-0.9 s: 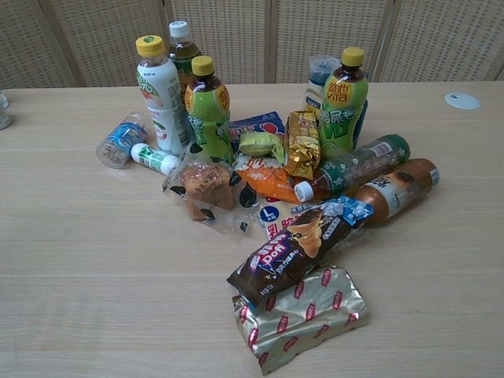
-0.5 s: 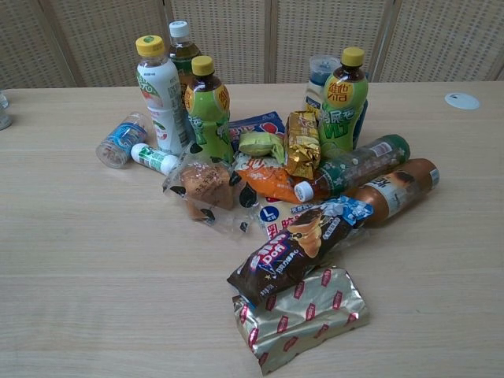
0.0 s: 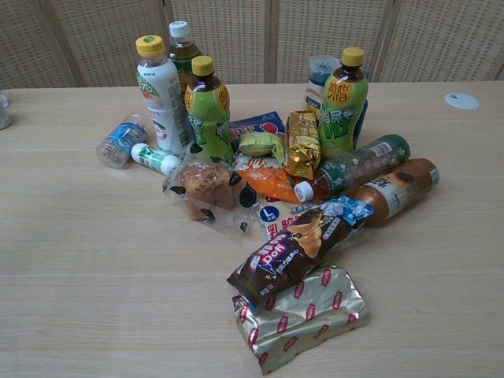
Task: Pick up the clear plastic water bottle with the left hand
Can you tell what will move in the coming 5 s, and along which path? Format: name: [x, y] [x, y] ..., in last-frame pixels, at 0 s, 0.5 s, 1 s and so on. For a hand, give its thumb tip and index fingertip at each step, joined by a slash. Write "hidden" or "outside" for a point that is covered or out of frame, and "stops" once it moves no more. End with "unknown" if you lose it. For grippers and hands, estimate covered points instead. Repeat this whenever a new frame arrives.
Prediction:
clear plastic water bottle with blue label: [124, 140] [124, 140] [124, 140] [124, 140] [122, 141] [109, 152] [108, 161] [106, 162] [105, 164] [49, 184] [6, 214]
left five-fingered robot hand: outside [0, 142]/[65, 83] [30, 164]/[81, 102] [67, 178]/[106, 118] [81, 188]/[118, 128] [51, 202]/[100, 141] [41, 192]/[94, 131] [80, 183]/[131, 124] [70, 197]/[127, 144] [24, 210]/[82, 164] [9, 194]/[65, 150]

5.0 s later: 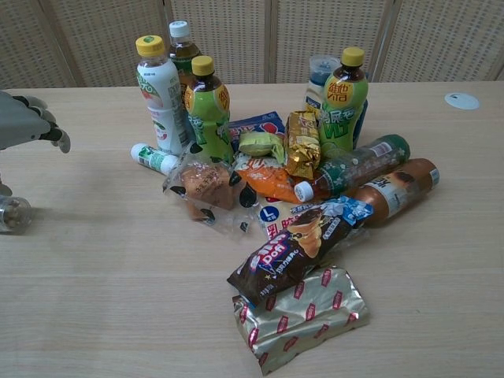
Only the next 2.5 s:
clear plastic water bottle with blue label: [6, 214] [6, 208] [5, 210] [5, 212] [7, 189] [8, 176]
left five-fingered robot hand: [9, 194]/[65, 150] [0, 201]/[35, 158] [0, 220]/[9, 181] [0, 224]/[19, 191] [0, 205]/[13, 167] [0, 193]/[9, 153]

